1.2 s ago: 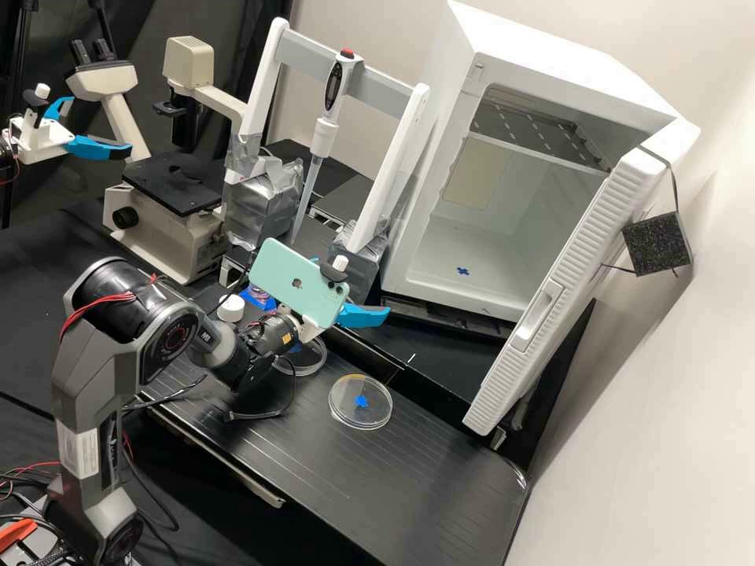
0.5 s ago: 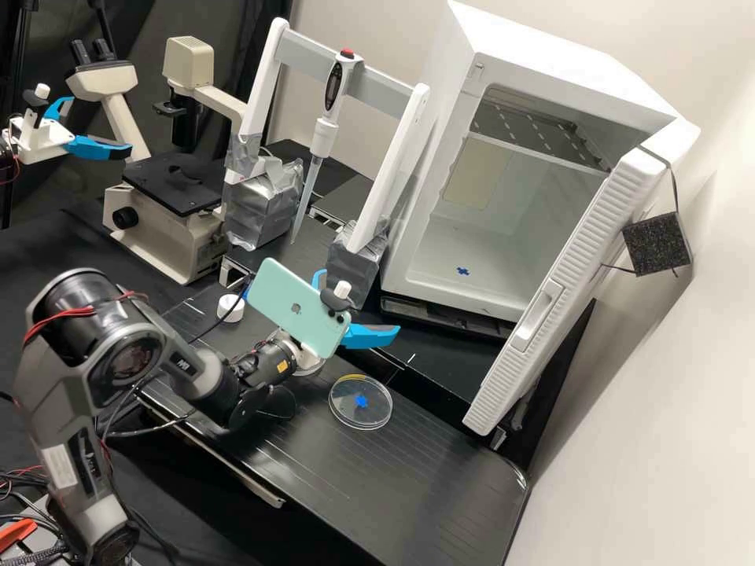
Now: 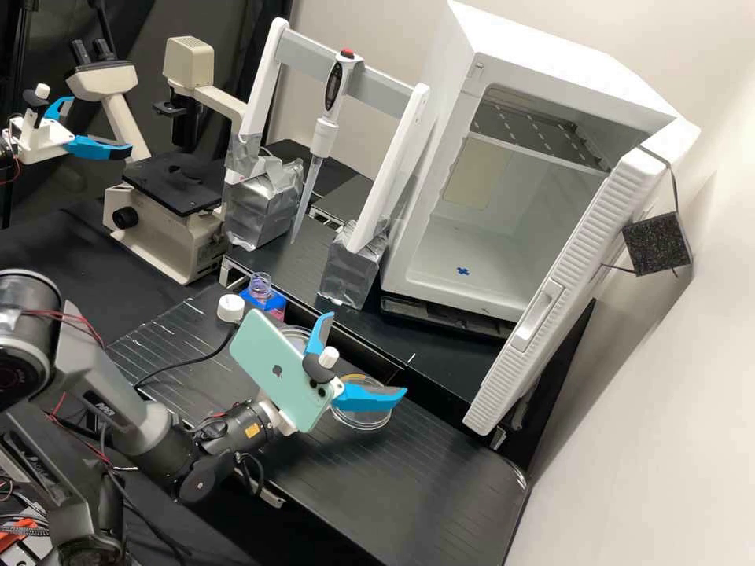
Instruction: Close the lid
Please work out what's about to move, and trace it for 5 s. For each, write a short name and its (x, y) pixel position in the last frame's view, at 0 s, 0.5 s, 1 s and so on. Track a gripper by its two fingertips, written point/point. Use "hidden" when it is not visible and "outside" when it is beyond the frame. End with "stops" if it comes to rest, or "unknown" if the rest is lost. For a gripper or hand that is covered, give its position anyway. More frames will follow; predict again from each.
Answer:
clear petri dish lid with blue mark: (360, 401) (360, 401) (360, 401) (360, 401) (360, 401) (359, 400) (357, 395) (357, 392) (341, 362) (301, 318) (298, 326)
robot's right gripper: (393, 394)/(327, 322) (398, 441)/(341, 358) (392, 449)/(333, 371) (381, 432)/(317, 363) (375, 416)/(328, 368) (377, 416)/(330, 369) (378, 416)/(331, 368) (379, 415)/(331, 367) (375, 385)/(326, 333) (327, 328)/(268, 294) (327, 339)/(268, 307)

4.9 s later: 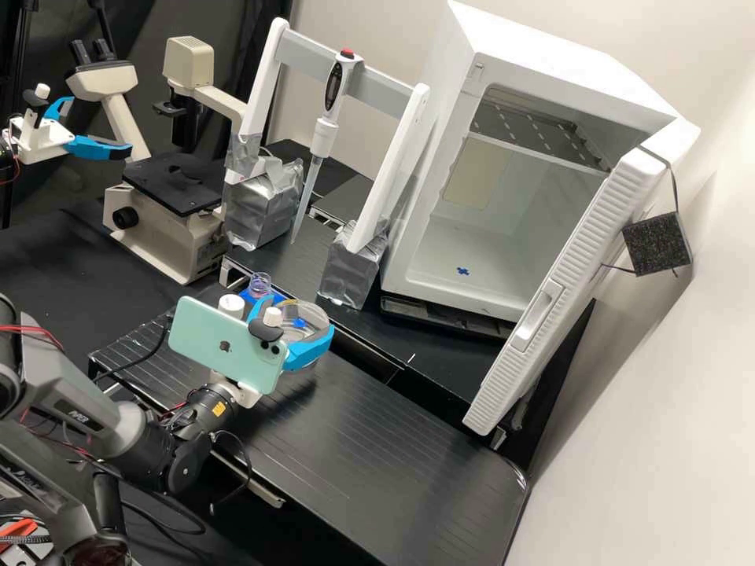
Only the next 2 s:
clear petri dish lid with blue mark: (298, 324) (297, 331) (296, 338) (295, 345) (294, 346)
robot's right gripper: (328, 336)/(269, 304) (316, 342)/(255, 314) (326, 356)/(267, 326) (334, 369)/(253, 326) (336, 351)/(252, 308)

